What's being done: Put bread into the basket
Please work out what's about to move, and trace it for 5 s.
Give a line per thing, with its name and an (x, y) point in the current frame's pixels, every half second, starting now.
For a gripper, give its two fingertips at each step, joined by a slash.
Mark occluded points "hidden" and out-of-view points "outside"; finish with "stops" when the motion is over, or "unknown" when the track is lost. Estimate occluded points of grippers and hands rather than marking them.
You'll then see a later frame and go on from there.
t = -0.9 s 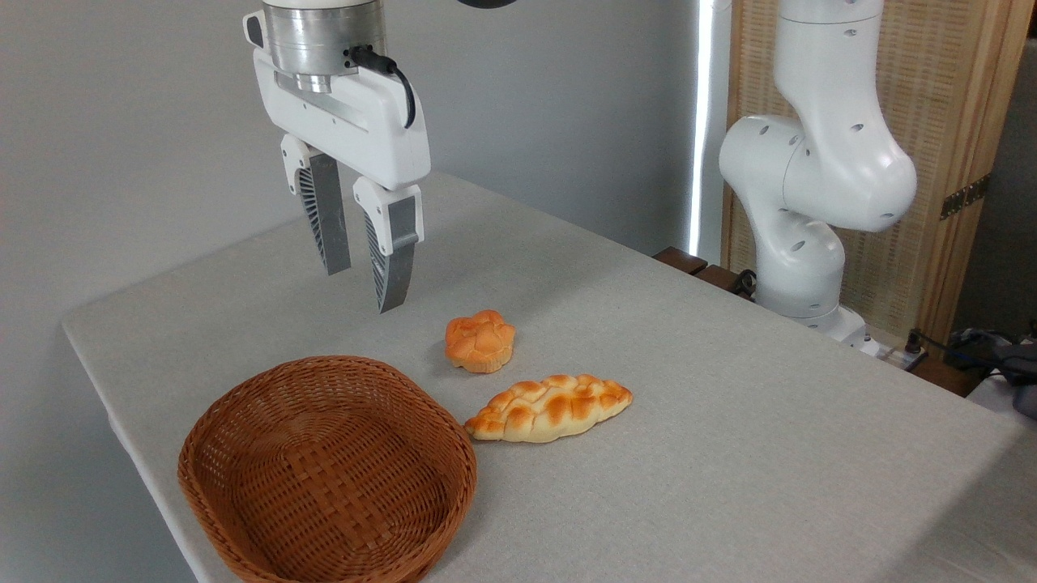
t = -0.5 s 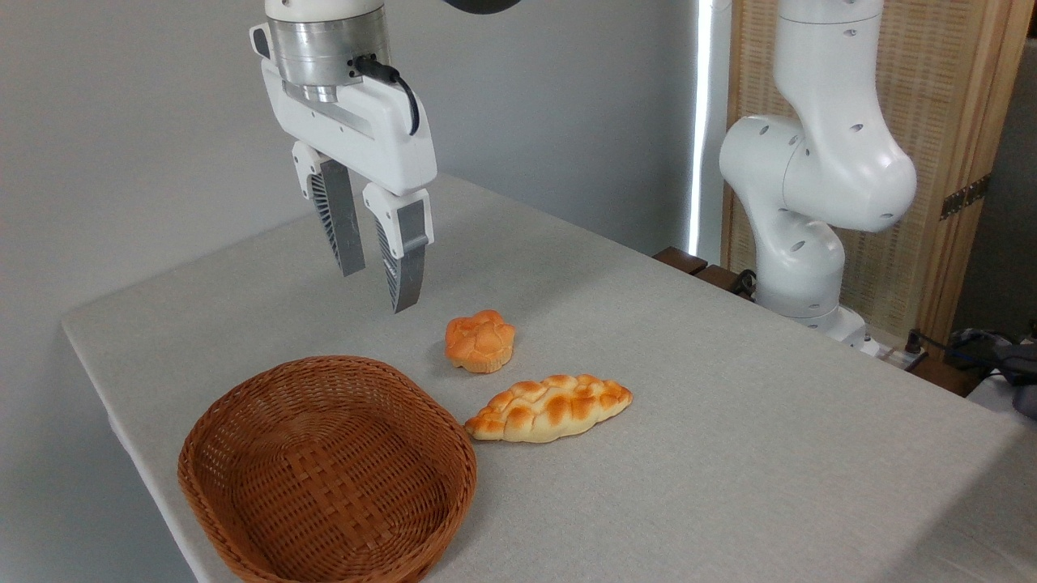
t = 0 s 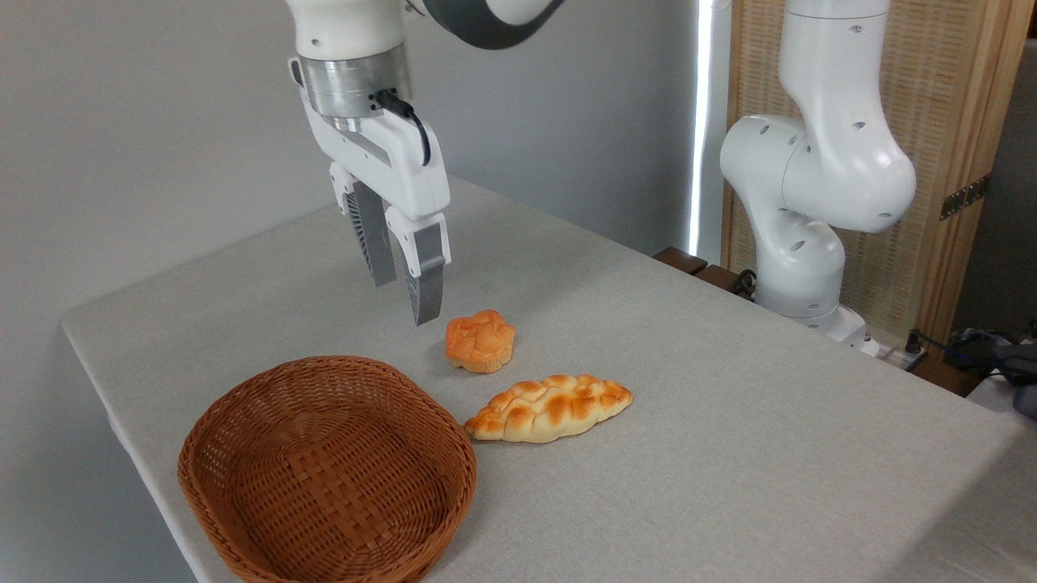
long braided bread loaf: (548, 408) (548, 408) (548, 408) (548, 408) (548, 408) (548, 409) (548, 410) (548, 409) (545, 404) (537, 385) (509, 348)
white gripper with gray fingers: (384, 283)/(426, 321) (483, 327)/(497, 371) (531, 356)/(541, 402) (541, 368)/(548, 415) (541, 379)/(548, 426) (542, 385)/(549, 432) (543, 391)/(549, 436) (543, 392)/(548, 430) (540, 389)/(545, 421) (532, 367)/(537, 397) (504, 329)/(512, 357)

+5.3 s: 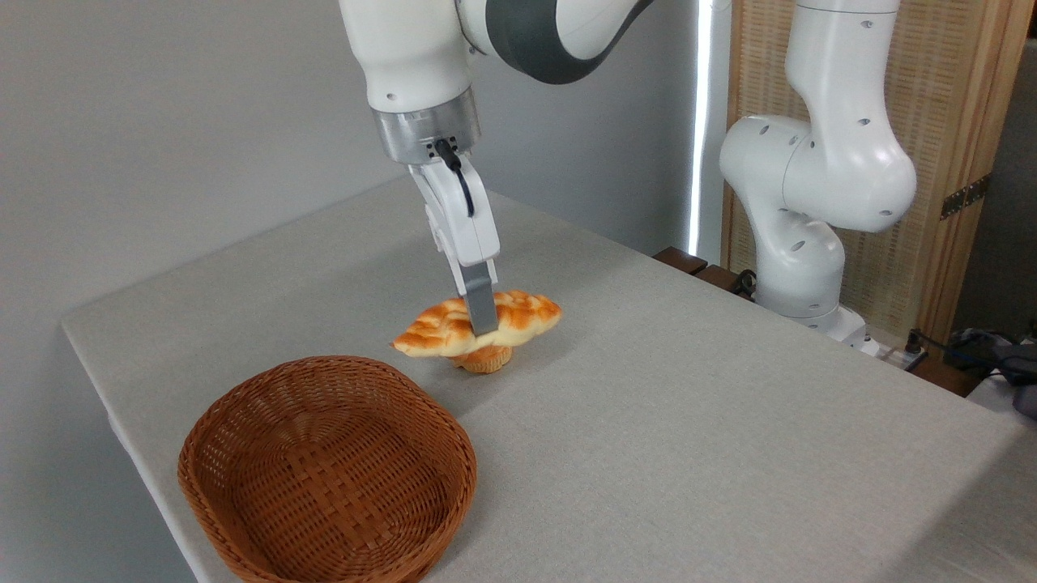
long braided bread loaf: (478, 324) (395, 334) (367, 354) (344, 376) (318, 396) (308, 403) (304, 411) (314, 441) (318, 450) stops
white gripper with gray fingers: (473, 306)/(486, 332) (391, 316)/(412, 342) (364, 334)/(384, 362) (341, 357)/(361, 385) (316, 379)/(334, 409) (305, 388)/(323, 419) (298, 386)/(321, 428) (289, 380)/(321, 432) (299, 326)/(348, 375) (337, 296)/(395, 339) (357, 291)/(415, 332)

